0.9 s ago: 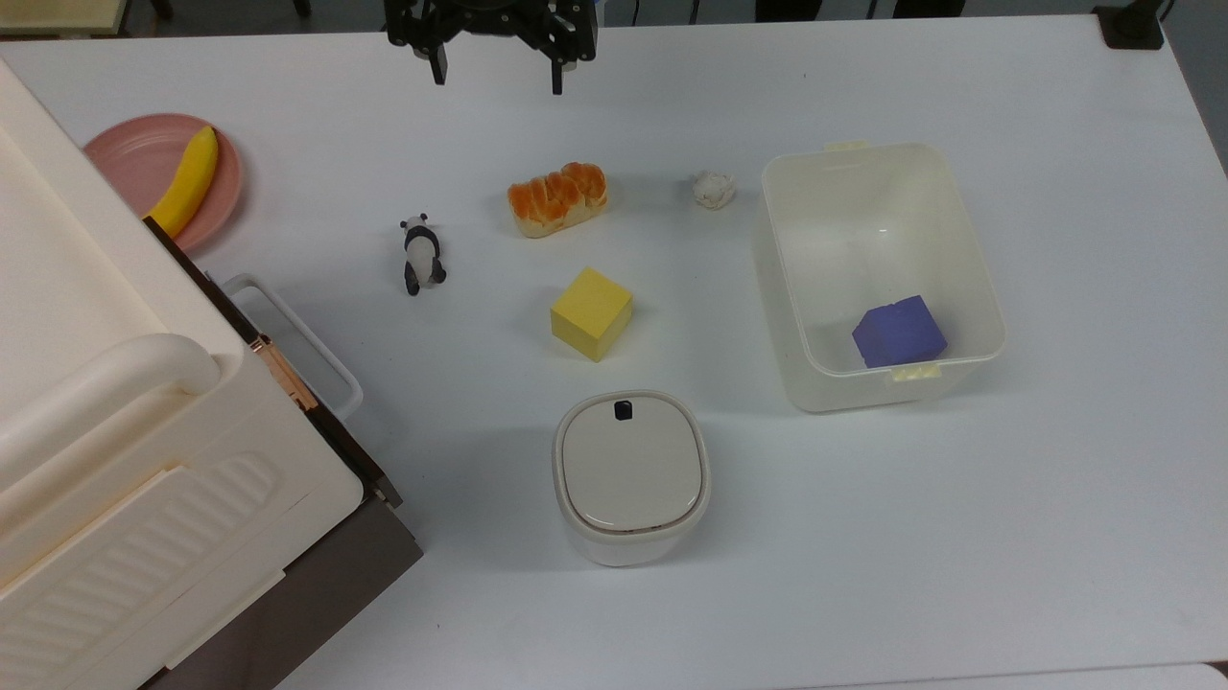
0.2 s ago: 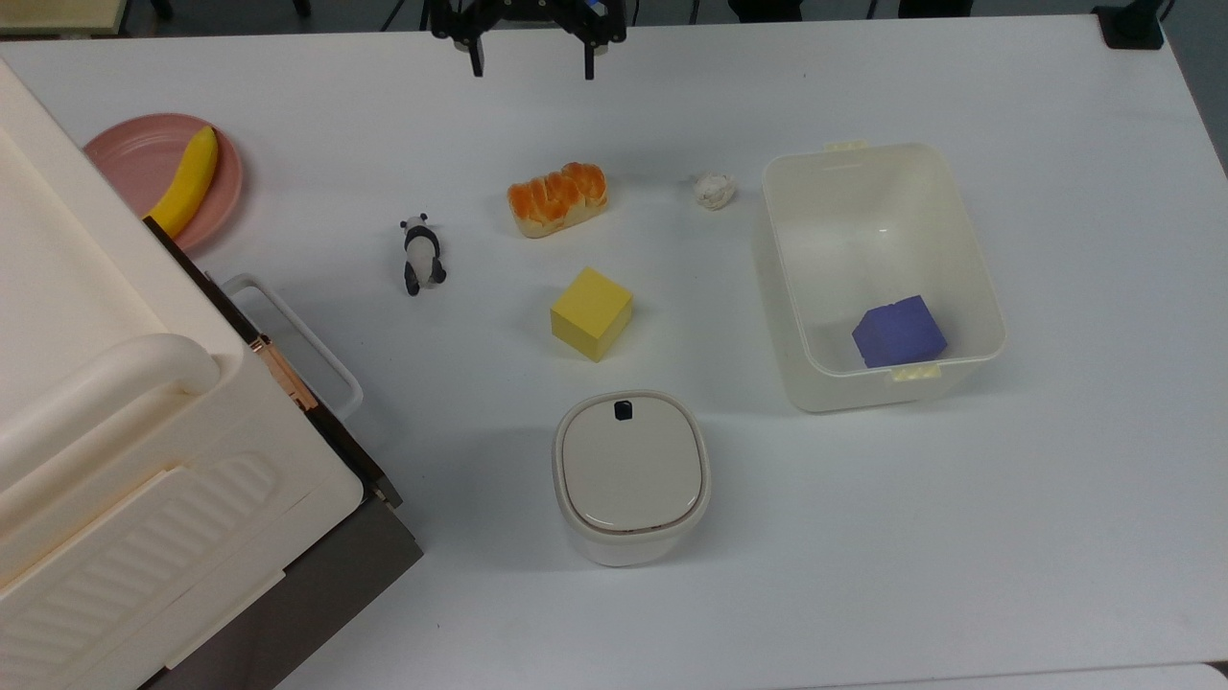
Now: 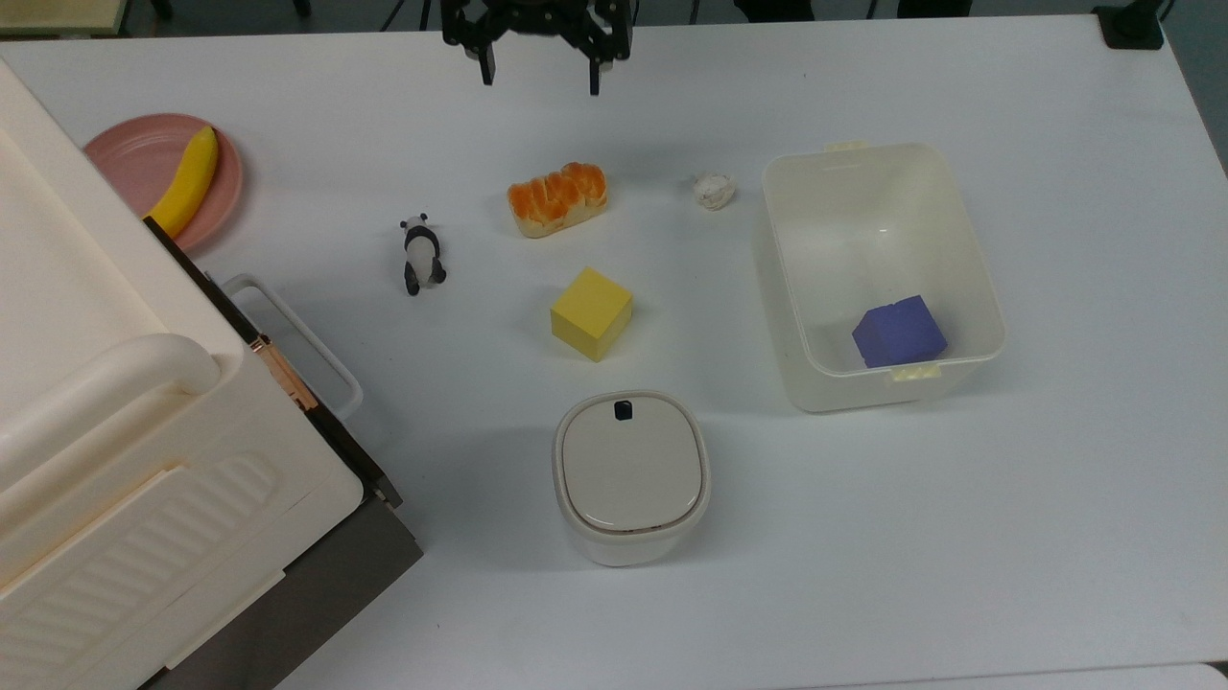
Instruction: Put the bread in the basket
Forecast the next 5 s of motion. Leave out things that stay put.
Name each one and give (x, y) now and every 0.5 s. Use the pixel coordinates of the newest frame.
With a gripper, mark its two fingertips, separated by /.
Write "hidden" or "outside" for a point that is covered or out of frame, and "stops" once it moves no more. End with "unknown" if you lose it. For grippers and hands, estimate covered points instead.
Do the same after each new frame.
orange-topped bread loaf: (558, 199) (558, 199) (558, 199) (557, 204) (564, 214) (609, 220) (720, 207) (861, 200) (883, 213) (837, 249) (806, 270)
gripper: (493, 80)/(589, 91) (522, 122)/(593, 155) (530, 147)/(579, 194) (533, 178)/(576, 222) (546, 213)/(564, 226) (597, 231)/(608, 236) (688, 217)/(702, 220) (868, 207)/(883, 207) (874, 224)/(910, 225) (843, 208)/(941, 212) (739, 145)/(837, 145)

